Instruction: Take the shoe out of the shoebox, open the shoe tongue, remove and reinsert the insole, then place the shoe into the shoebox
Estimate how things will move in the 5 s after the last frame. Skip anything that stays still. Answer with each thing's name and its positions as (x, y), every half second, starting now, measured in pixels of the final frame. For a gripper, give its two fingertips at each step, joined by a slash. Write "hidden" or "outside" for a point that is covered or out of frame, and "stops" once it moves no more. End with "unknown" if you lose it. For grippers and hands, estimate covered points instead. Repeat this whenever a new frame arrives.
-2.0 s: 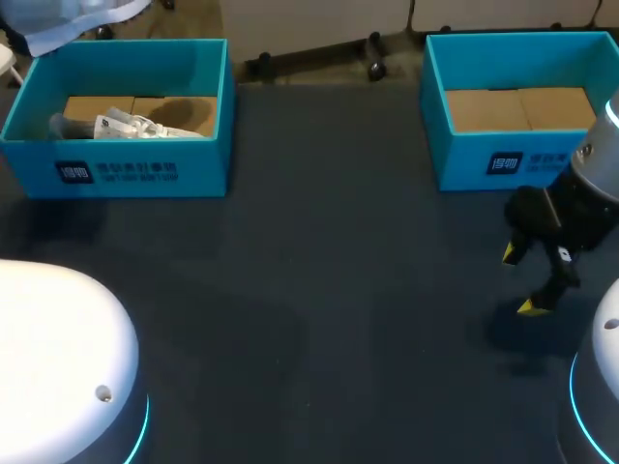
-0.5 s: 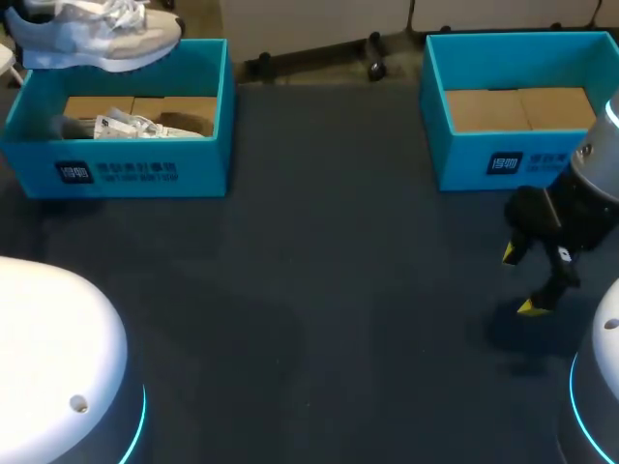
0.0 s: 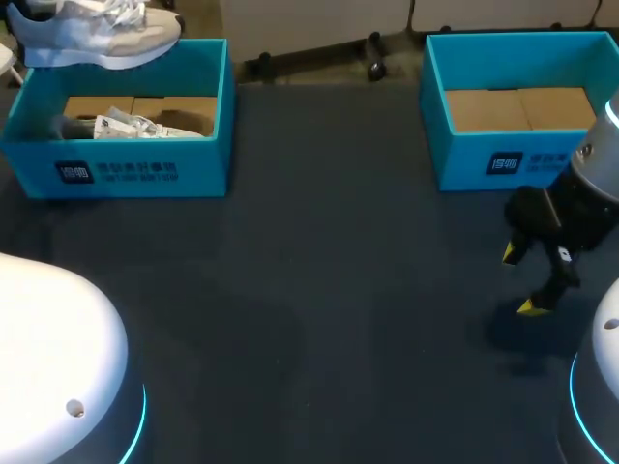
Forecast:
white and beige sneaker: (95, 31) (111, 51) (118, 56) (129, 72) (133, 80) (138, 87) (142, 96) (143, 101) stops
robot's left gripper: (19, 30)/(9, 29) (39, 53)/(30, 52) (48, 58)/(39, 56) (60, 74)/(52, 72) (67, 88)/(58, 87) (71, 91)/(63, 90) (78, 97)/(70, 96) (82, 102)/(70, 100) (90, 100)/(64, 97) (91, 77)/(48, 73) (76, 74)/(30, 69)

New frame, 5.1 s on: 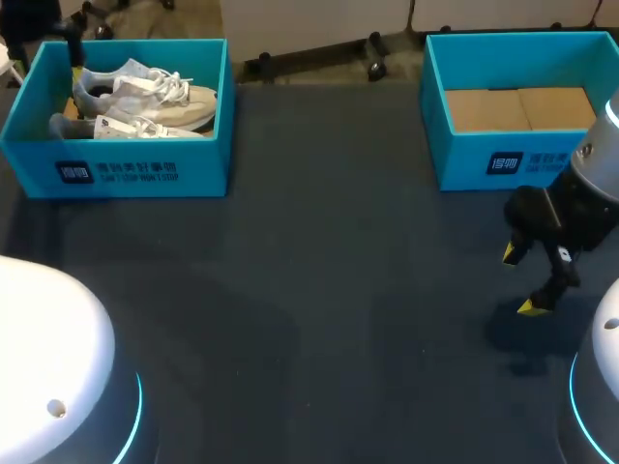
white sneaker with black N logo: (126, 143) (126, 143) (126, 143) (126, 143) (126, 143) (126, 143) (126, 143) (126, 143) (125, 140) (120, 127) (114, 107)
robot's left gripper: (74, 80)/(27, 74) (60, 101)/(11, 97) (64, 106)/(15, 102) (66, 122)/(18, 118) (76, 133)/(30, 129) (81, 139)/(39, 137) (78, 149)/(45, 148) (71, 155)/(50, 155) (61, 151)/(51, 151) (51, 140)/(41, 140) (50, 121)/(40, 122)

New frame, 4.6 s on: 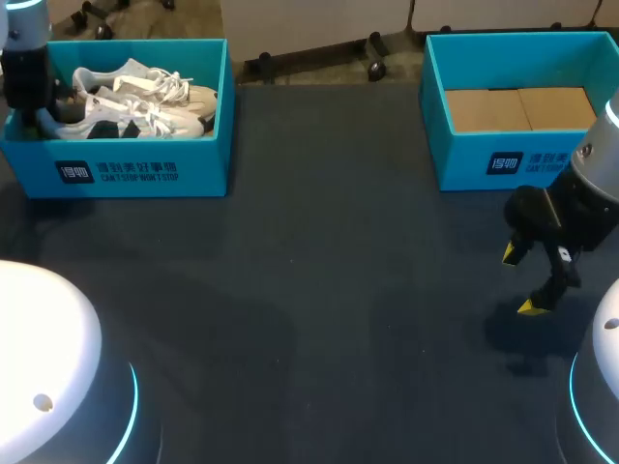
white sneaker with black N logo: (119, 125) (113, 103) (104, 83) (93, 79) (94, 110) (104, 134) (151, 191) (206, 254) (244, 296) (261, 303) (299, 317)
robot's left gripper: (51, 136)/(41, 136) (47, 116)/(36, 117) (27, 90)/(16, 91) (4, 85)/outside (2, 125)/outside (4, 140)/outside (60, 198)/(46, 199) (113, 260)/(99, 260) (143, 289)/(130, 290) (163, 299)/(151, 298) (206, 308)/(194, 308)

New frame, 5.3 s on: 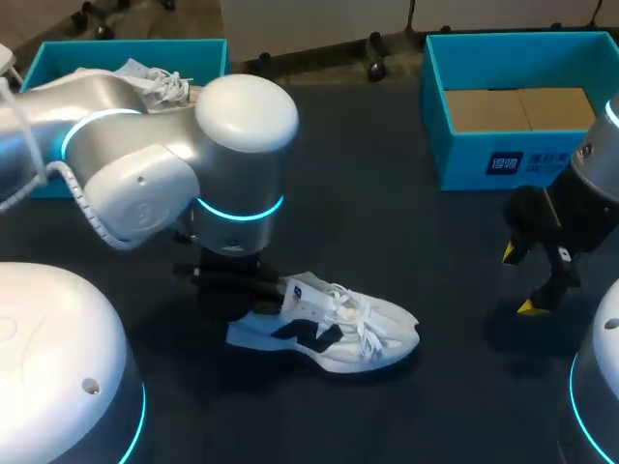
white sneaker with black N logo: (321, 326) (329, 333) (337, 338) stops
robot's left gripper: (226, 310)/(214, 309) (236, 315)/(225, 314) (250, 318)/(239, 317) (251, 319)/(240, 318) (275, 314)/(227, 309) (268, 285)/(210, 292) (225, 260)/(170, 289) (213, 254)/(166, 292) (194, 250)/(163, 296) (181, 269)/(164, 319) (183, 277)/(163, 327)

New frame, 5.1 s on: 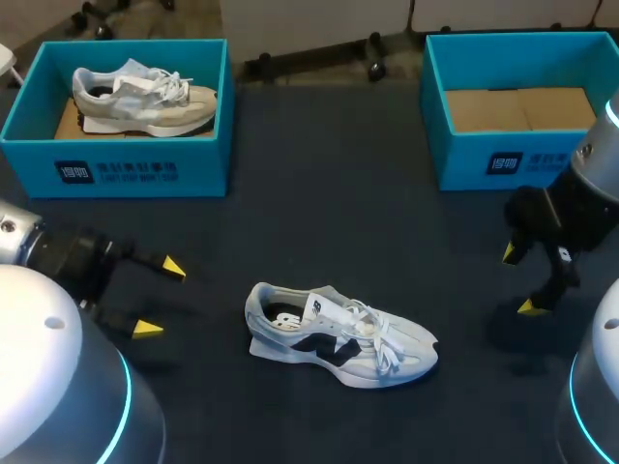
robot's left gripper: (182, 280)/(162, 329) (166, 286)/(153, 331) (175, 293)/(163, 339) (204, 285)/(190, 329) (232, 287)/(214, 329) (252, 292)/(233, 333) (267, 299)/(248, 340) (277, 303)/(260, 344) (287, 305)/(271, 347) (294, 310)/(277, 352) (293, 310)/(280, 350)

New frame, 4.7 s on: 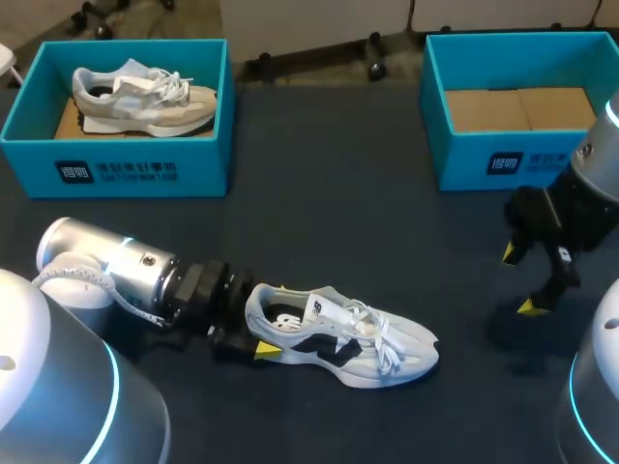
white sneaker with black N logo: (339, 338) (334, 327) (322, 317) stops
robot's left gripper: (295, 308)/(280, 350) (288, 303)/(277, 342) (273, 299)/(268, 338) stops
robot's right gripper: (524, 311)/(510, 267) (524, 311)/(510, 267) (524, 311)/(510, 267) (524, 311)/(510, 267) (524, 311)/(510, 267) (475, 296)/(485, 259) (447, 286)/(486, 262) (377, 285)/(435, 276) (343, 281)/(404, 281) (303, 284)/(361, 280) (286, 292)/(342, 284)

